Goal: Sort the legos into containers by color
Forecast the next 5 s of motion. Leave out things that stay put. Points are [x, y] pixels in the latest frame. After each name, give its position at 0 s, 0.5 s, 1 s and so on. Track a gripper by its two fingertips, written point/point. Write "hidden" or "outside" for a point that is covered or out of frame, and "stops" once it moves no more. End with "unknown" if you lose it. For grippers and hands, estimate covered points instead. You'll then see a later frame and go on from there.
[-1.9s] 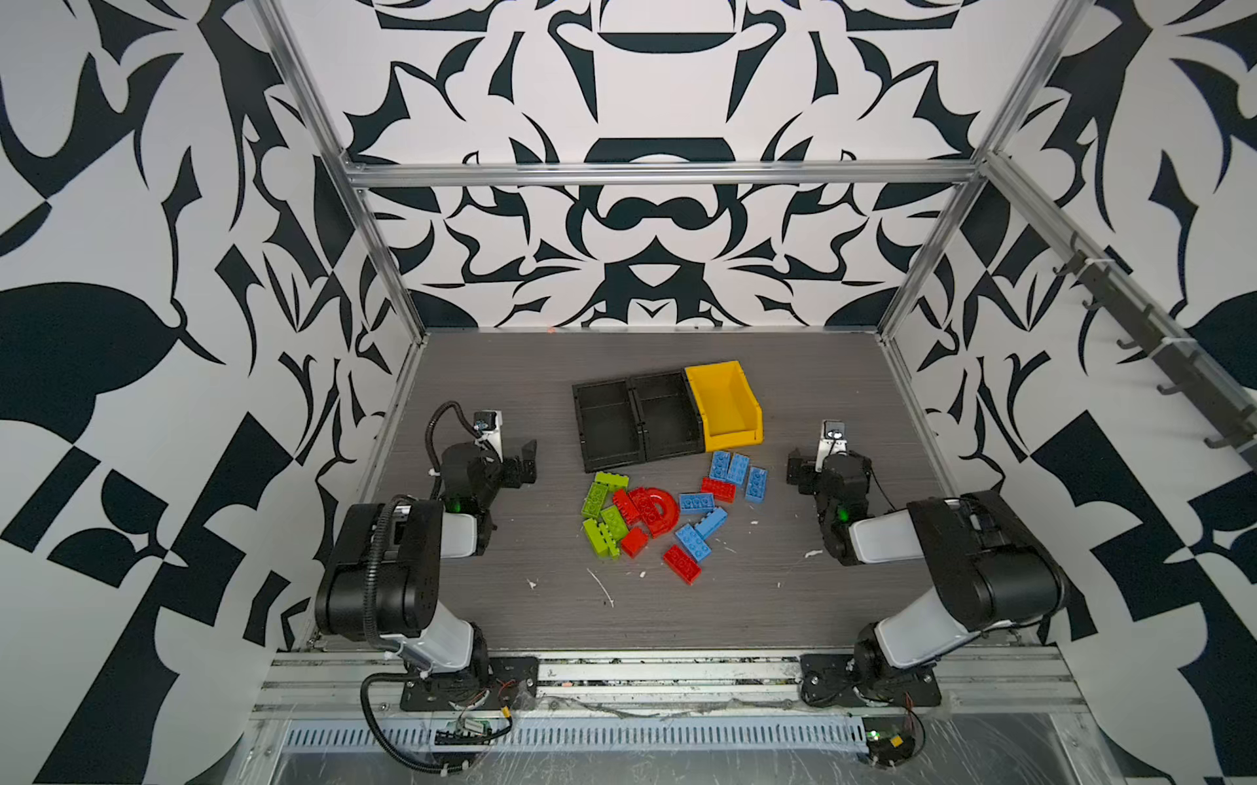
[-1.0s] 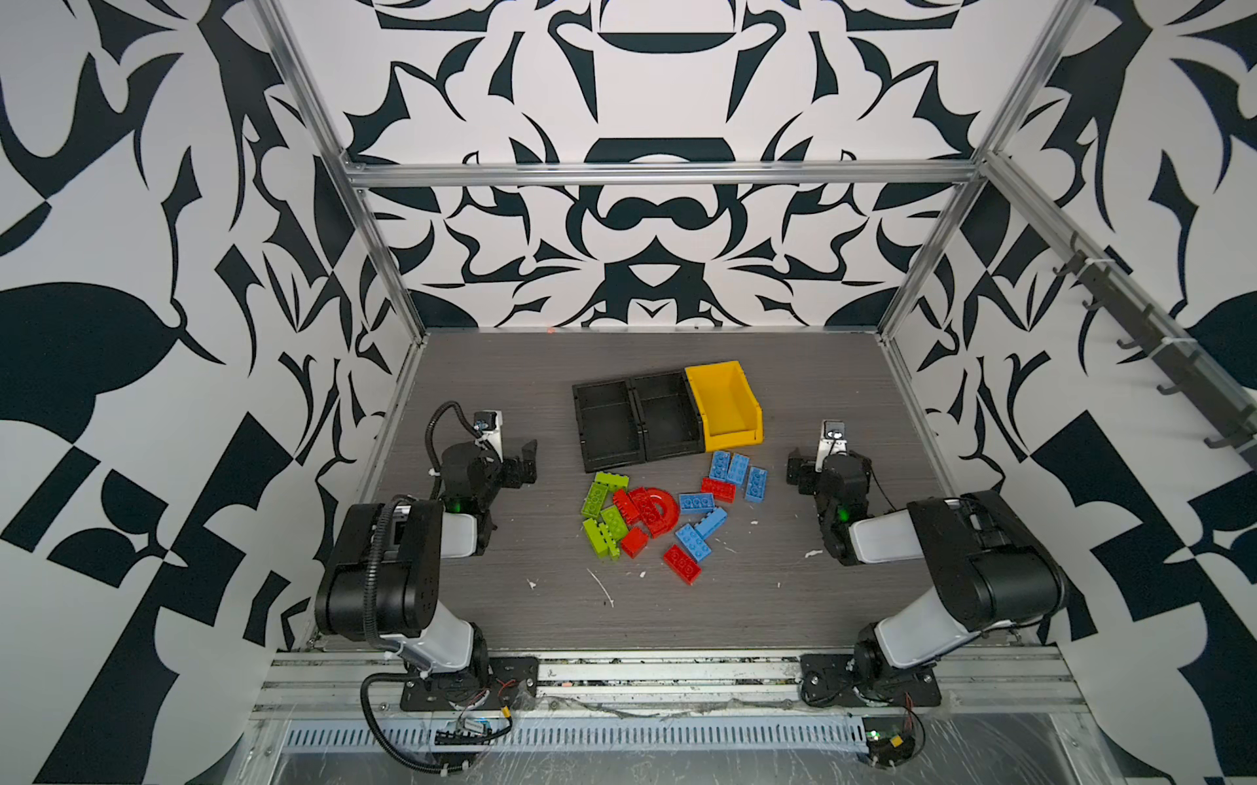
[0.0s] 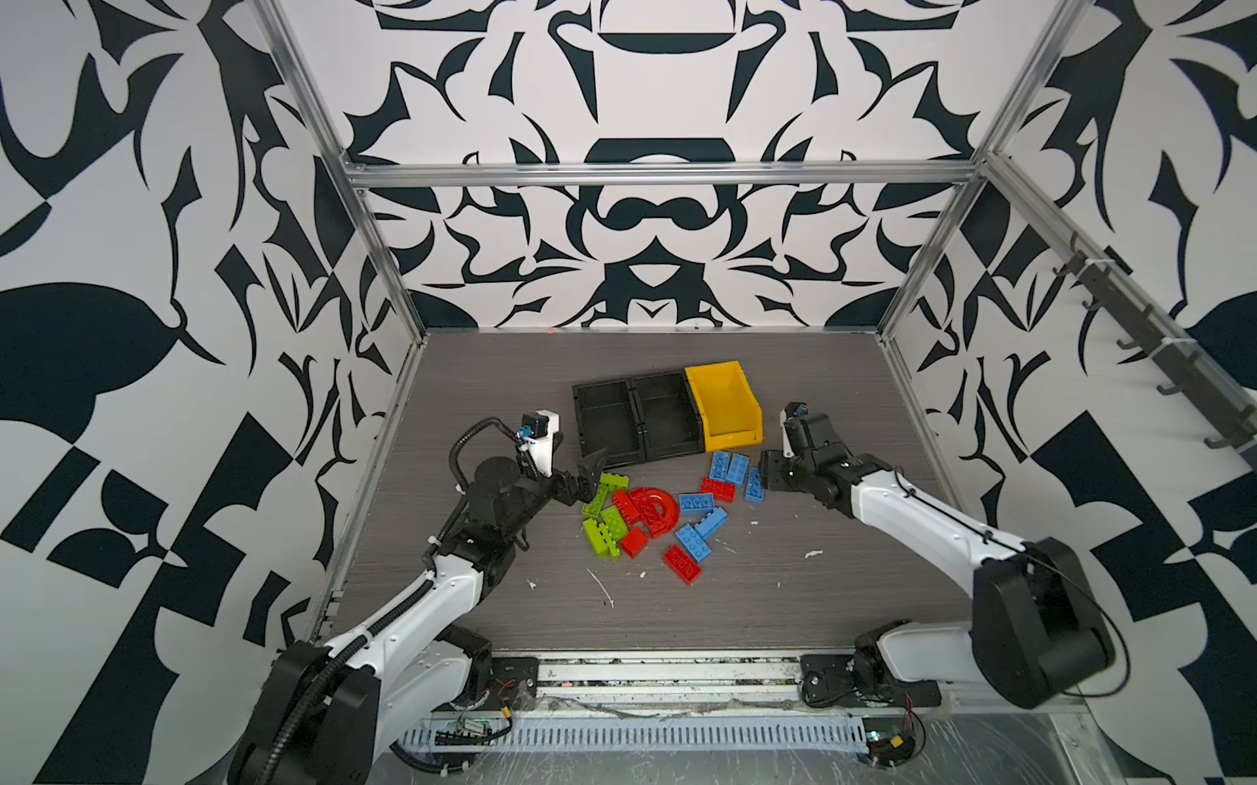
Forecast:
blue lego brick: [756, 483] [756, 483] [755, 481] [762, 475] [751, 421] [723, 400] [715, 418] stops
robot's right gripper: [760, 467]/[791, 468] [744, 486]/[773, 486] [745, 486]/[769, 486] [758, 479]/[773, 479] [748, 416]/[763, 414] [715, 405]/[729, 402] [705, 405]/[724, 402] [728, 415]/[752, 413] [737, 453]/[761, 454] [732, 461]/[755, 462] [726, 468]/[748, 469]

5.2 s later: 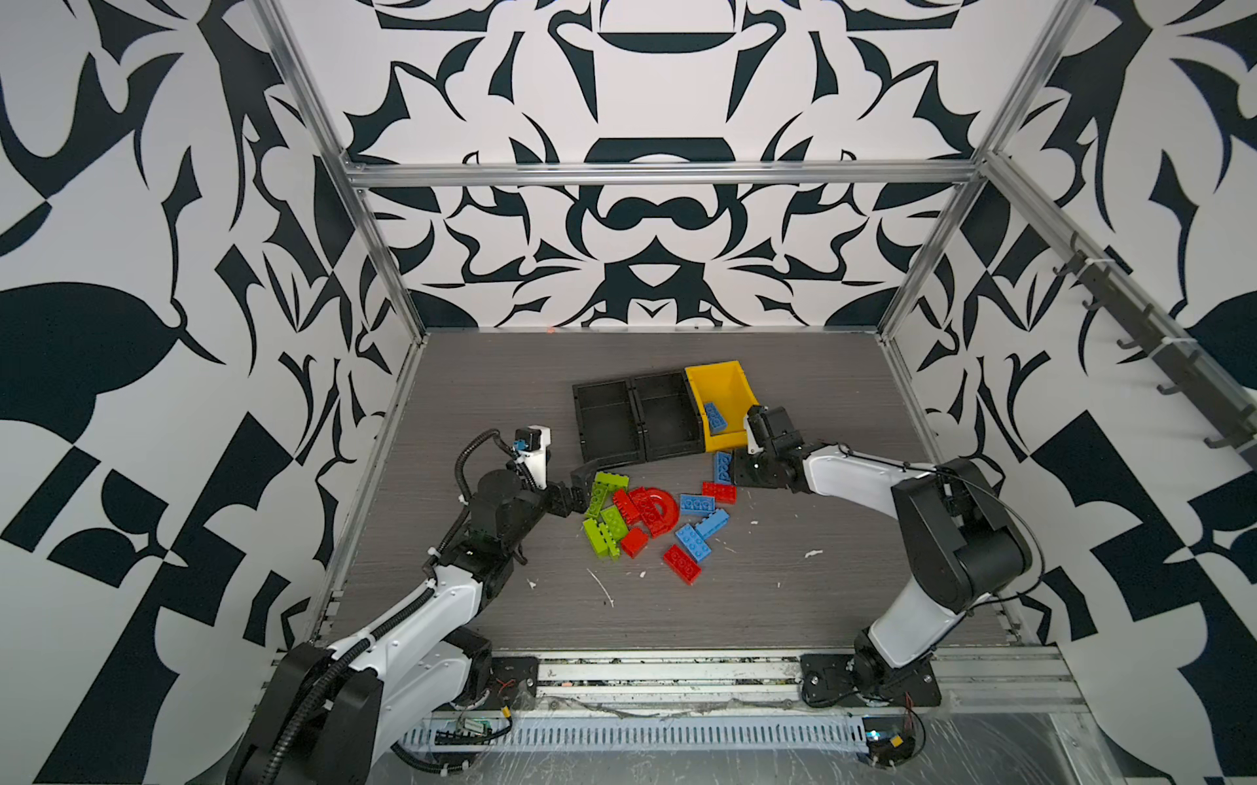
blue lego brick: [740, 469] [748, 475] [748, 474] [748, 473] [756, 470] [756, 428] [733, 404] [728, 407] [730, 416] stops
robot's right gripper: [730, 470]/[748, 472] [739, 475]/[763, 477] [745, 474]/[767, 475] [742, 476]/[759, 477] [751, 476]/[766, 477] [750, 428]/[765, 427] [723, 402]/[737, 400] [720, 412]/[735, 408] [720, 414]/[742, 410] [732, 457]/[757, 454] [722, 469]/[746, 465]

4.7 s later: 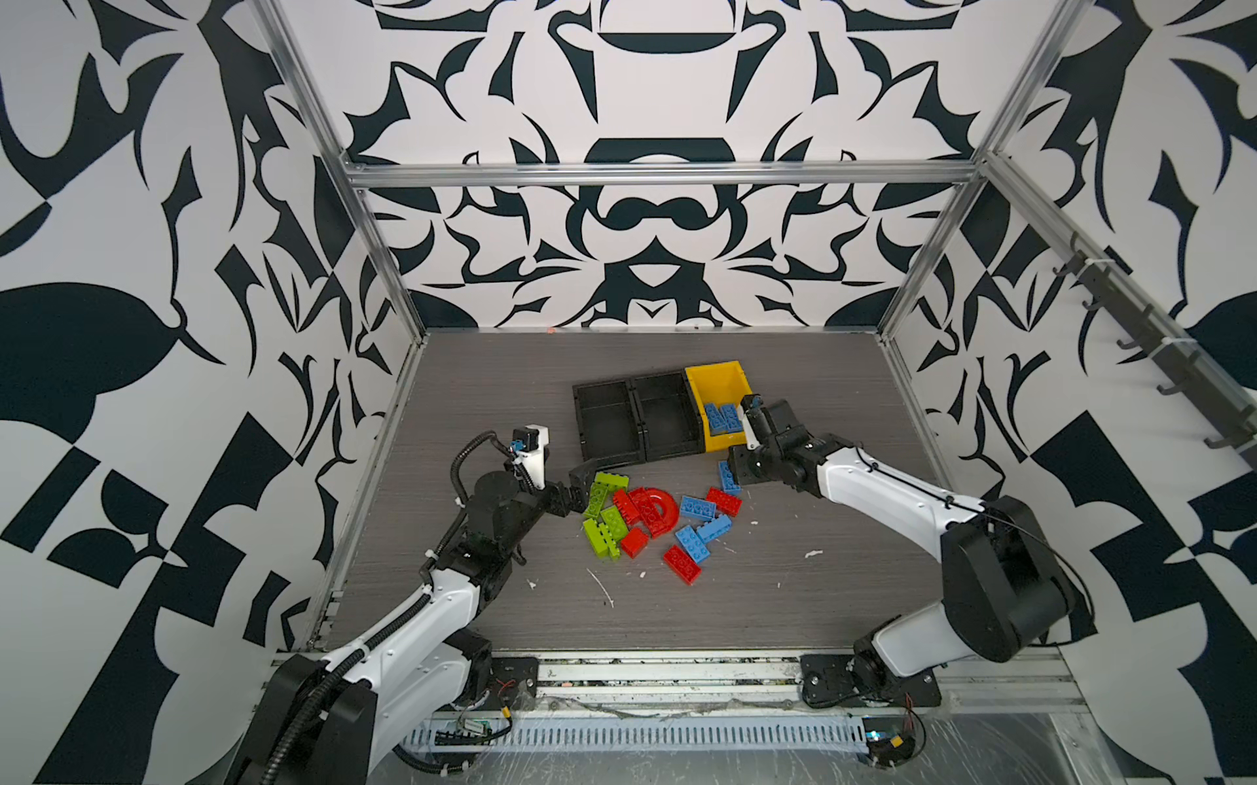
blue lego brick: [731, 475] [731, 475] [731, 475] [729, 475] [736, 449] [740, 419] [730, 393] [727, 397] [730, 401] stops
robot's right gripper: [729, 464]/[753, 461] [720, 471]/[744, 467] [719, 479]/[742, 475] [720, 478]/[739, 475] [728, 468]/[743, 466] [731, 403]/[747, 401] [725, 392]/[739, 389] [731, 401]/[746, 396] [723, 403]/[745, 396] [718, 462]/[743, 454] [707, 531]/[732, 518]

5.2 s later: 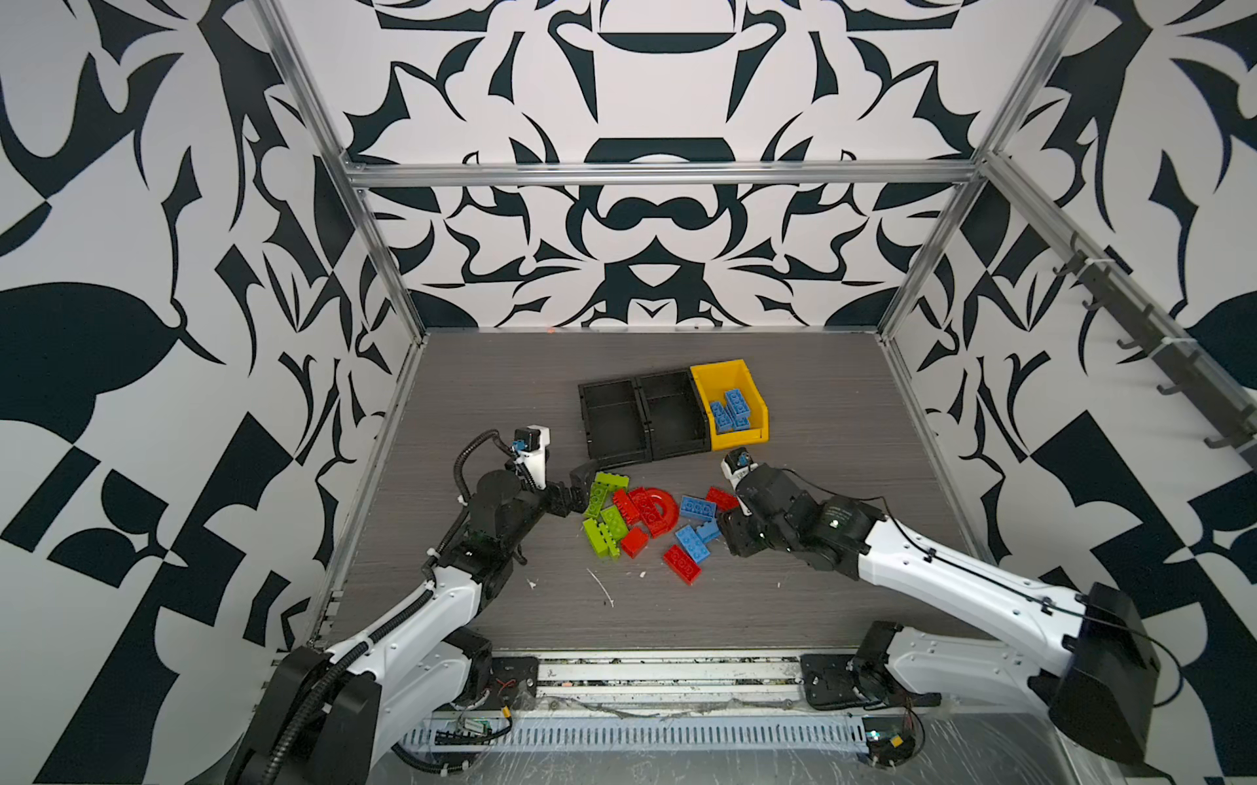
red lego brick: [723, 500] [723, 500] [724, 500] [728, 498] [733, 496] [737, 494] [738, 493] [710, 457] [676, 412] [664, 410] [658, 420]
robot's right gripper: [721, 523]/[751, 510] [725, 503]/[751, 496] [716, 502]/[741, 495] [742, 490]/[770, 489] [732, 492]/[761, 486] [722, 496]/[748, 488] [727, 495]/[743, 490] [713, 467]/[727, 463] [666, 415]/[680, 411] [652, 414]/[665, 411] [648, 411]/[670, 405]

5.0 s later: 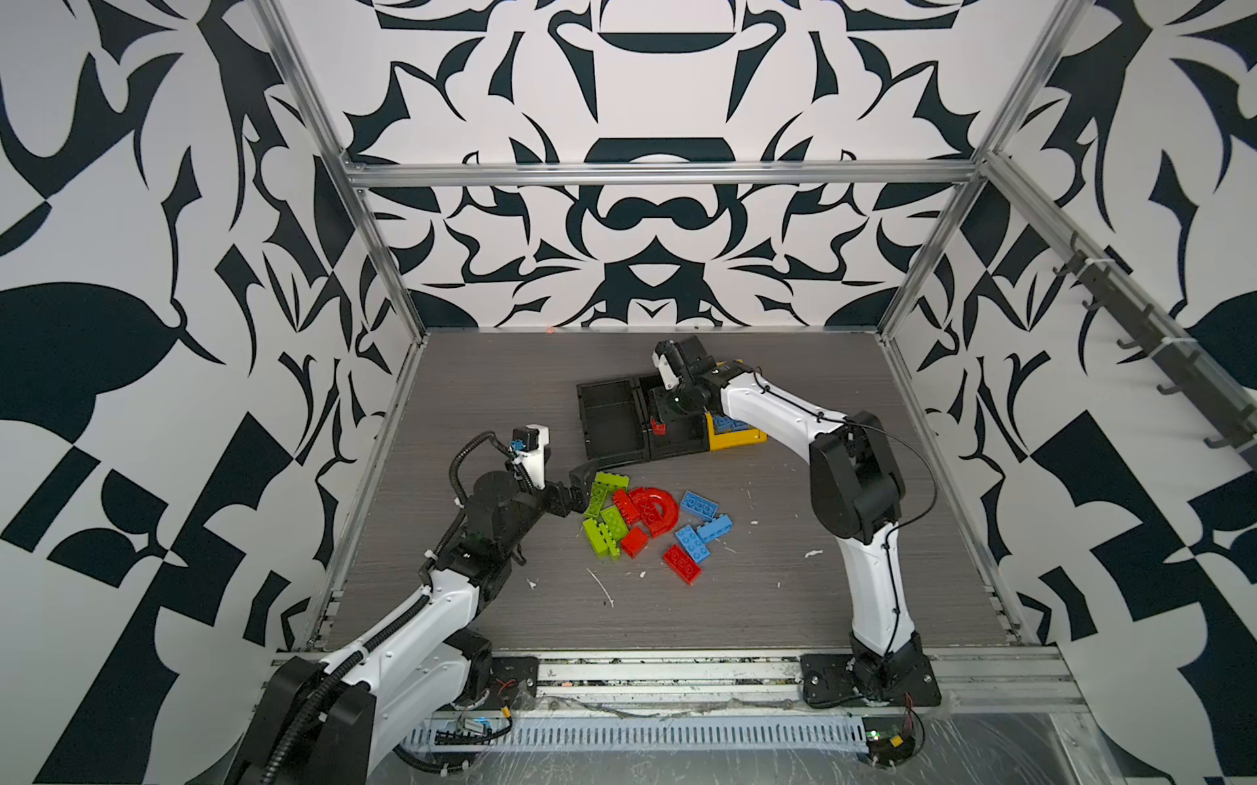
blue lego brick: [715, 528] [715, 528] [715, 528] [715, 528] [715, 528] [715, 528] [716, 518] [721, 466] [727, 414] [725, 408] [723, 402]
robot's right gripper: [648, 411]/[670, 405] [689, 473]/[717, 460] [704, 508]/[736, 493] [700, 522]/[731, 505] [697, 531]/[729, 513] [699, 536]/[732, 518] [700, 535]/[731, 520] [706, 517]/[735, 504] [718, 416]/[748, 409] [705, 383]/[733, 378] [706, 380]/[734, 375]

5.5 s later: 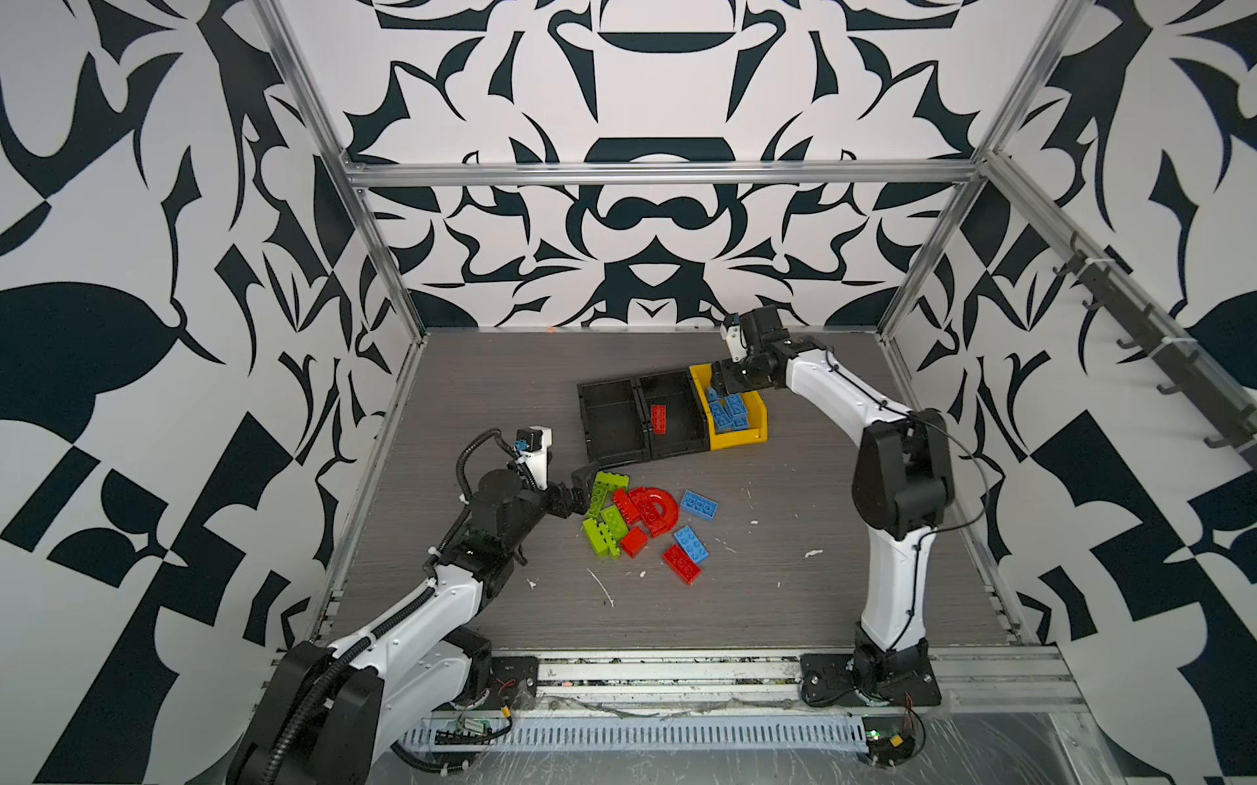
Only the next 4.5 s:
blue lego brick: [699, 506] [699, 506] [699, 506] [699, 506] [698, 503] [707, 488] [732, 444] [731, 390] stops
robot's right gripper: [711, 383]/[741, 377] [688, 479]/[711, 459] [680, 501]/[701, 480] [683, 510]/[703, 487] [685, 508]/[700, 492] [697, 490]/[708, 481] [724, 434]/[737, 427] [722, 377]/[735, 372] [714, 383]/[726, 380] [705, 388]/[724, 384]

